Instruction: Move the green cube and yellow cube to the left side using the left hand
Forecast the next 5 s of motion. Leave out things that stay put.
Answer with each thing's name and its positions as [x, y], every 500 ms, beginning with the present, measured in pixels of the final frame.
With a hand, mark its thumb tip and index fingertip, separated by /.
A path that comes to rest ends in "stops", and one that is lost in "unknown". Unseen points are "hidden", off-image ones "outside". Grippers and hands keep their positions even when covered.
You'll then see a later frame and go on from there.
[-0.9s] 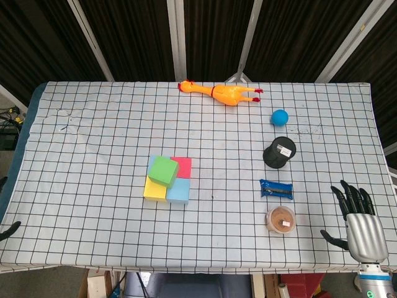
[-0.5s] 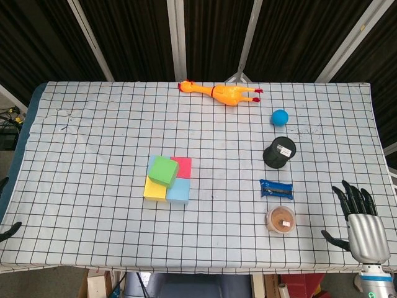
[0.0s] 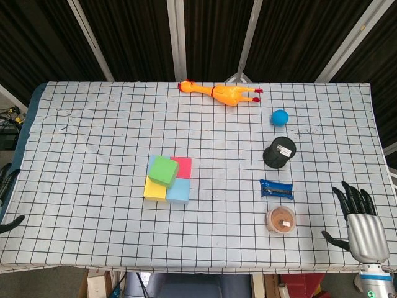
green cube: [164, 172] [164, 172] [164, 172] [164, 172] [164, 172] [165, 171] [162, 169] [134, 151] [112, 138] [114, 140] [118, 142]
left robot hand: [24, 217]/[19, 170] [47, 194]/[57, 146] [103, 184]/[116, 140] [140, 184]/[157, 143] [155, 187]/[173, 148] [156, 182]/[171, 149] [154, 179]/[165, 151] [126, 163]/[134, 135] [106, 151]/[109, 124] [113, 150]/[115, 115] [113, 171]/[123, 129]

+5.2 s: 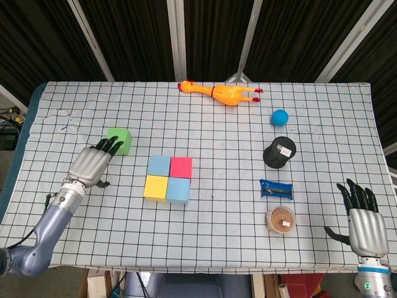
yellow cube: [156, 189] [156, 189] [156, 189] [156, 188] [161, 188] [175, 186] [158, 161] [136, 137] [128, 166] [111, 191] [113, 191]
light blue cube: [159, 168] [159, 168] [169, 167] [177, 167] [179, 167] [185, 166] [177, 148] [176, 144] stops
red cube: [181, 169] [181, 169] [190, 169] [198, 169] [200, 169] [209, 169] stops
light blue cube: [178, 191] [178, 191] [178, 191] [178, 191] [183, 191] [202, 193] [206, 193] stops
left robot hand: [109, 184]/[123, 142] [120, 205]/[137, 167] [141, 205]/[158, 168] [150, 201]/[165, 167] [155, 200]/[168, 169] [168, 197]/[181, 169] [154, 173]/[165, 146] [129, 152]/[138, 121] [123, 181]/[130, 148] [102, 205]/[113, 168] [96, 205]/[102, 158]
right robot hand: [325, 227]/[337, 184] [326, 227]/[339, 184] [329, 227]/[343, 183] [331, 227]/[345, 183] stops

